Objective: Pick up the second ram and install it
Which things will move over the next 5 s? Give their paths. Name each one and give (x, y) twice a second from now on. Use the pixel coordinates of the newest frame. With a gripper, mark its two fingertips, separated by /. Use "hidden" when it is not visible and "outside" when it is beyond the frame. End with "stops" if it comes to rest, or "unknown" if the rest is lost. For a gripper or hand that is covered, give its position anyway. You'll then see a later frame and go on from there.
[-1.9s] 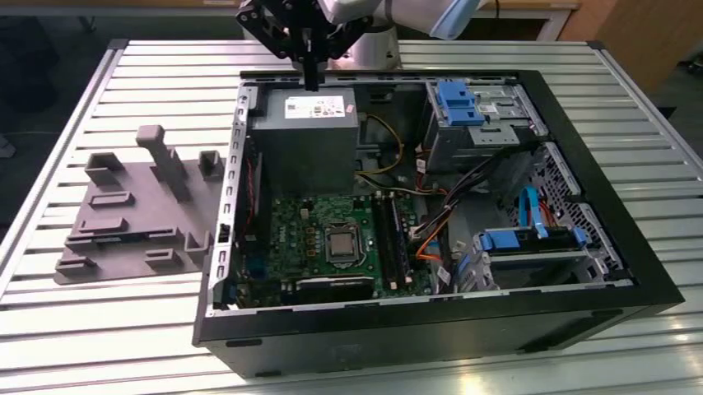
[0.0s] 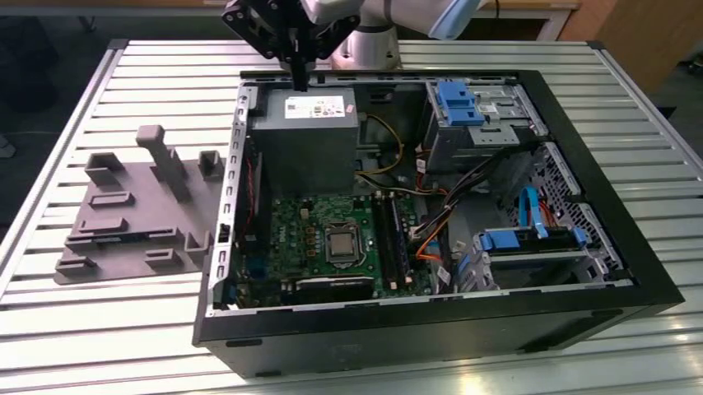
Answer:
gripper: (303, 92)/(302, 92) (300, 92)/(300, 92) (298, 92)/(297, 92) (296, 92)/(295, 92) (294, 92)/(293, 92) (292, 92)/(292, 92) (291, 92)/(290, 92) (290, 92)/(289, 92) stops

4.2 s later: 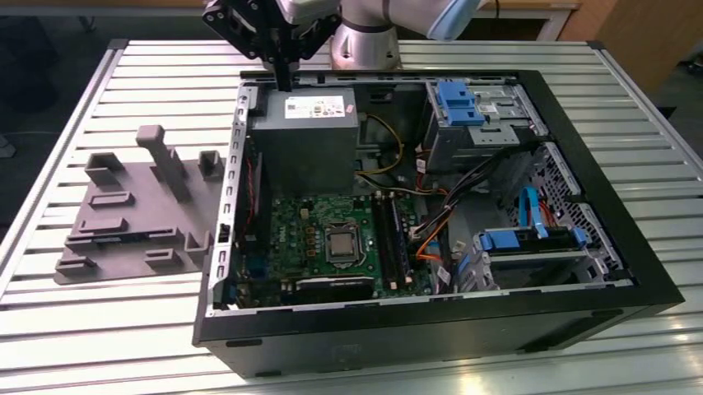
gripper: (287, 92)/(287, 92) (286, 92)/(285, 92) (284, 92)/(284, 92) (282, 92)/(282, 92) (280, 92)/(279, 92) (277, 92)/(277, 92) (274, 93)/(274, 93) (271, 93)/(270, 93) (268, 93)/(267, 93) (264, 93)/(264, 93) (261, 93)/(261, 93)

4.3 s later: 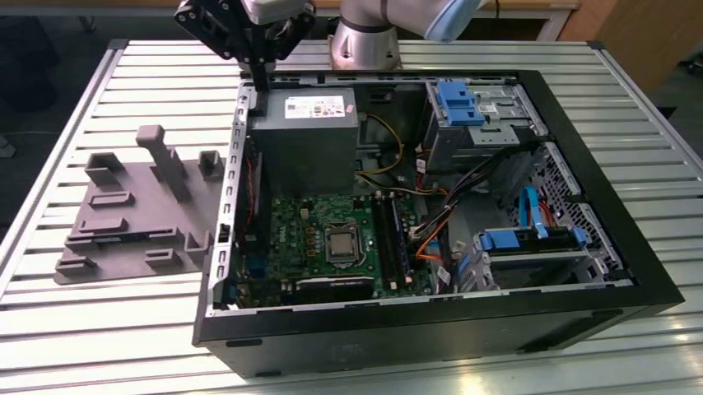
gripper: (266, 93)/(265, 93) (263, 93)/(262, 93) (259, 93)/(258, 93) (255, 93)/(255, 93) (251, 93)/(251, 93) (247, 93)/(246, 93) (242, 93)/(242, 93) (238, 94)/(237, 94) (232, 94)/(232, 94) (228, 94)/(227, 94) (223, 94)/(223, 94)

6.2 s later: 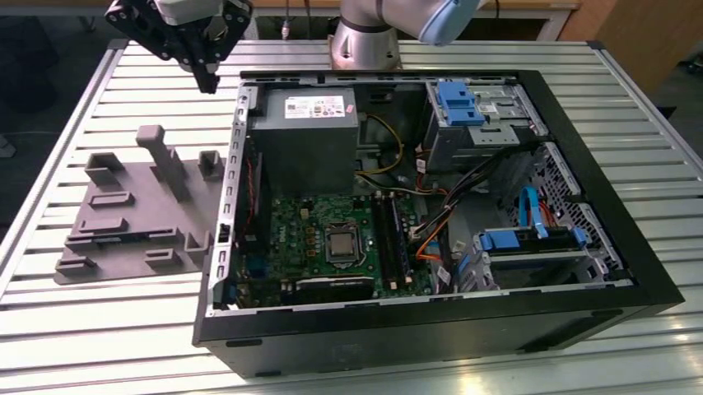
gripper: (212, 94)/(211, 94) (207, 94)/(207, 94) (202, 95)/(201, 95) (197, 95)/(196, 95) (192, 95)/(191, 95) (187, 95)/(186, 95) (181, 95)/(181, 95) (177, 95)/(176, 95) (173, 95)/(173, 95) (169, 96)/(169, 96) (166, 96)/(166, 96)

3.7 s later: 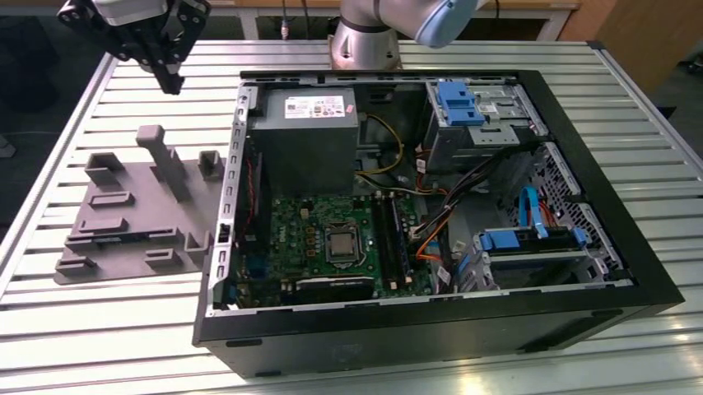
gripper: (175, 95)/(175, 95) (172, 96)/(171, 96) (168, 96)/(168, 96) (165, 96)/(165, 96) (162, 96)/(162, 96) (159, 96)/(159, 96) (156, 97)/(156, 97) (153, 97)/(152, 97) (149, 97)/(148, 97) stops

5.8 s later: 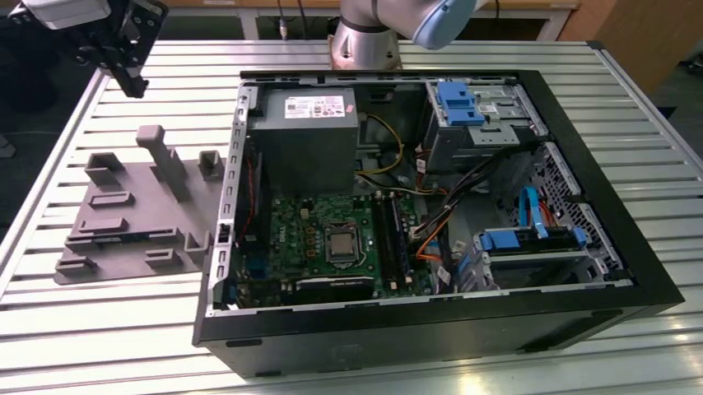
gripper: (139, 99)/(138, 99) (136, 100)/(136, 100) (133, 100)/(133, 100) (131, 101)/(130, 101) (129, 101)/(128, 101) (127, 102)/(126, 102) (124, 103)/(124, 103) (122, 104)/(121, 104) (120, 104)/(119, 104) (117, 106)/(117, 106) (115, 108)/(114, 108)

